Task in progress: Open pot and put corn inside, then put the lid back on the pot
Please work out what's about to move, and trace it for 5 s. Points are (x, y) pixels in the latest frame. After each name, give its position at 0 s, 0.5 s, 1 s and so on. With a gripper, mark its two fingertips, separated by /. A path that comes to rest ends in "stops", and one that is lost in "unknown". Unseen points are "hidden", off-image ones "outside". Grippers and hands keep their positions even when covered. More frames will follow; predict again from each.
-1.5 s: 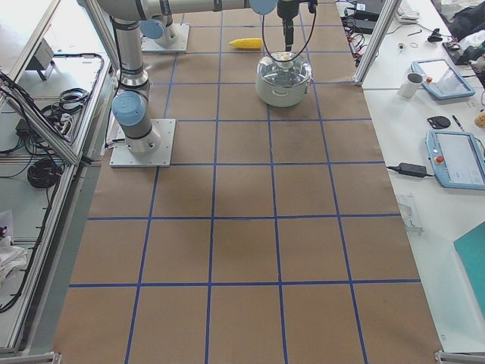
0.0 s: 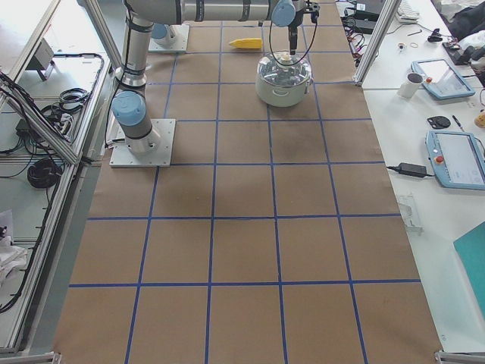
glass pot lid: (284, 67) (284, 67) (284, 67) (285, 64) (282, 61) (273, 57) (264, 57) (255, 61) (247, 65) stops
yellow corn cob: (246, 43) (246, 43) (246, 43) (246, 43) (247, 42) (250, 36) (257, 35) (267, 38) (278, 41) (285, 51) (288, 62)
robot's left gripper: (259, 22)/(260, 32) (257, 37)/(258, 46) (252, 46)/(252, 54) (251, 50)/(250, 54) (251, 49)/(251, 52) (253, 44)/(252, 47) (263, 35)/(264, 38) (276, 32)/(276, 35) (285, 43)/(286, 46) (285, 57)/(286, 61) (295, 63)/(295, 66)
robot's right gripper: (292, 44)/(292, 57) (291, 54)/(292, 66) (289, 58)/(290, 69) (289, 62)/(289, 69) (288, 53)/(289, 59) (280, 42)/(281, 48) (262, 48)/(263, 54) (254, 51)/(255, 57) (252, 56)/(253, 63) stops

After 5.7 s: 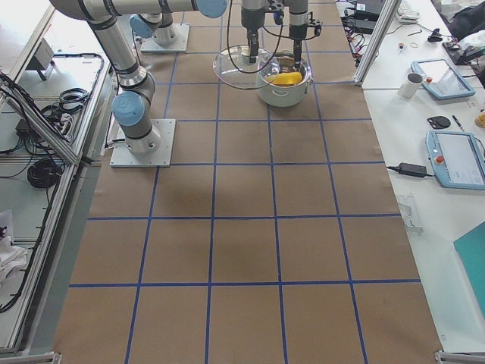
glass pot lid: (246, 66) (255, 65) (267, 63) (280, 60) (287, 60) (288, 62) (287, 63) (285, 65) stops
robot's left gripper: (297, 62)/(298, 71) (295, 59)/(295, 68) (290, 23)/(289, 32) outside outside outside outside outside stops
robot's right gripper: (252, 57)/(253, 65) (256, 57)/(257, 65) (278, 56)/(279, 63) (288, 53)/(289, 60) (292, 53)/(293, 59) (293, 59)/(293, 65) (291, 61)/(291, 67) stops

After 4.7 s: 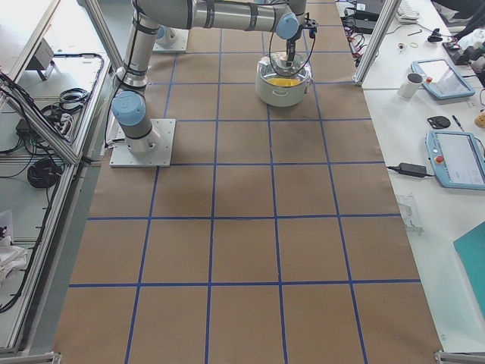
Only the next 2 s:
robot's right gripper: (289, 63)/(289, 69) (290, 57)/(291, 68) (275, 45)/(276, 57) (255, 40)/(256, 52) (259, 39)/(259, 53)

